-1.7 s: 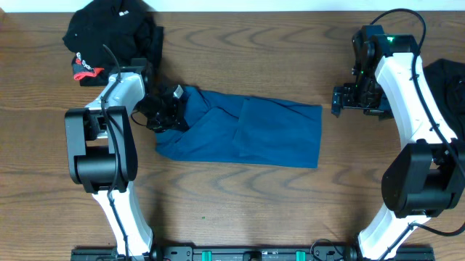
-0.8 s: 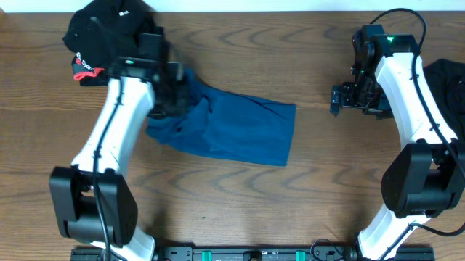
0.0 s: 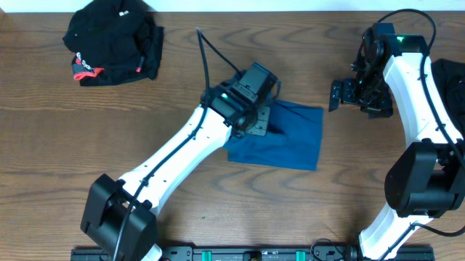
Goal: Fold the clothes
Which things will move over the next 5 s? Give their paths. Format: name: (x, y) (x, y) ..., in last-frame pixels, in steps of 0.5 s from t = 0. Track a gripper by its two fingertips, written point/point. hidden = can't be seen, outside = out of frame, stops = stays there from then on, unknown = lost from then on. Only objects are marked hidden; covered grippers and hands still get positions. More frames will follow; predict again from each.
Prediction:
blue polo shirt: (270, 131) (278, 132) (283, 132) (282, 133) (281, 133) (281, 133) (281, 133) (281, 133) (282, 132) (292, 133) (307, 135)
robot's left gripper: (264, 115)/(265, 115) (292, 123)/(301, 127) (298, 130)/(324, 145) (175, 78)/(218, 78) (167, 85)/(210, 83) stops
robot's right gripper: (331, 109)/(367, 116) (332, 106)/(367, 115) (341, 104)/(375, 114) (300, 104)/(328, 112) (288, 130)/(313, 144) (286, 128)/(309, 142) (288, 129)/(305, 139) (298, 140)/(300, 141) (309, 134)/(309, 134) (337, 130)/(337, 130) (343, 128)/(343, 128)

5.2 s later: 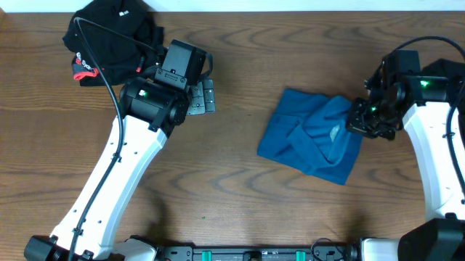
blue polo shirt: (312, 136) (334, 144) (337, 148) (337, 148) (337, 148) (340, 150) (345, 155) (350, 159) stops
robot's right gripper: (351, 128)/(351, 128) (379, 146)/(379, 146) (383, 158)/(402, 166) (337, 125)/(356, 133) (322, 147)/(338, 154) (332, 159)/(332, 159) (355, 165)/(355, 165) (369, 166)/(374, 168) (354, 151)/(375, 159) (317, 128)/(326, 130) (308, 147)/(318, 152)

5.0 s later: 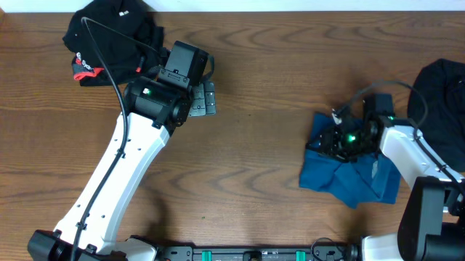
blue polo shirt: (350, 159) (352, 161) (353, 160) (354, 159) (354, 159) (354, 159) (351, 157) (336, 145) (300, 120) (271, 102) (263, 100)
robot's left gripper: (170, 89)/(212, 88) (170, 89)/(212, 88) (204, 83)/(243, 91) (279, 116)/(296, 126) (341, 163)/(342, 164) (355, 158)/(356, 159) (342, 152)/(343, 152) (317, 129)/(319, 130) (271, 103)/(272, 103) (228, 97)/(229, 96) (199, 96)/(230, 87)
robot's right gripper: (308, 147)/(318, 152) (310, 148)/(320, 156) (319, 118)/(342, 130) (401, 70)/(422, 82) (427, 74)/(444, 86) (422, 83)/(439, 94) (421, 86)/(437, 97) (421, 87)/(437, 97) (420, 87)/(437, 98) (416, 86)/(433, 96) (342, 64)/(361, 69)

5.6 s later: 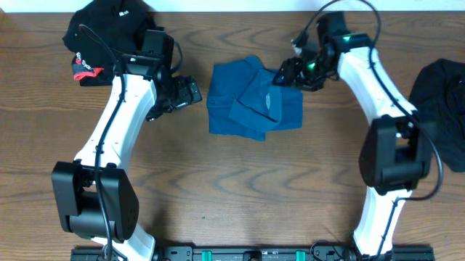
blue polo shirt: (254, 99) (254, 99) (254, 99) (254, 99) (255, 98) (265, 96) (272, 96) (278, 96) stops
robot's left gripper: (169, 101)/(201, 90) (168, 101)/(201, 90) (168, 101)/(201, 90) (168, 101)/(201, 90) (168, 101)/(201, 90) (168, 100)/(201, 90) (168, 100)/(201, 91) (187, 90)/(219, 87) (266, 81)/(292, 93) (281, 87)/(301, 96) (285, 85)/(300, 92)
robot's right gripper: (273, 82)/(288, 86) (272, 91)/(287, 95) (270, 97)/(282, 101) (272, 101)/(272, 101) (281, 95)/(281, 95) (290, 85)/(290, 85) (309, 82)/(312, 82) (317, 81)/(352, 84) (328, 60)/(354, 71) (353, 52)/(369, 64) (353, 53)/(368, 64)

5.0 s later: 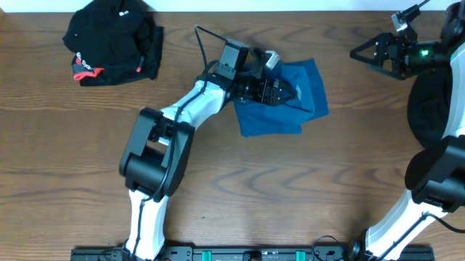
blue polo shirt: (279, 96) (279, 96) (279, 96) (279, 96) (279, 97) (280, 97) (280, 97) (280, 97) (280, 97) (284, 97) (300, 98)
robot's left gripper: (285, 85)/(300, 92) (282, 62)/(282, 62) (277, 71)/(277, 71) (280, 65)/(281, 65) (284, 85)/(285, 85) (295, 94)/(295, 94) (255, 67)/(284, 70) (226, 85)/(253, 81) (237, 89)/(261, 87) (249, 92)/(269, 91) (268, 100)/(283, 101)

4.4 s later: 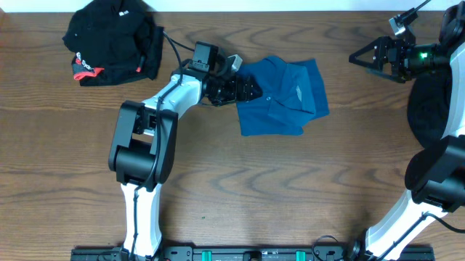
blue polo shirt: (280, 97) (299, 99) (303, 98) (275, 70) (232, 30) (156, 1) (108, 15) (100, 26) (100, 32) stops
robot's left gripper: (246, 91)/(267, 90) (265, 98)/(283, 99) (273, 99)/(277, 100) (239, 74)/(243, 74) (218, 14)/(221, 14) outside outside (66, 23)/(70, 20) (48, 41)/(73, 25) outside outside
robot's right gripper: (352, 57)/(367, 68) (351, 57)/(367, 68) (351, 59)/(367, 70) (351, 61)/(367, 71) (351, 61)/(367, 71) (351, 61)/(367, 71) (351, 60)/(368, 71) (351, 62)/(367, 74) (351, 63)/(366, 75) (342, 59)/(359, 67) (320, 65)/(340, 68)

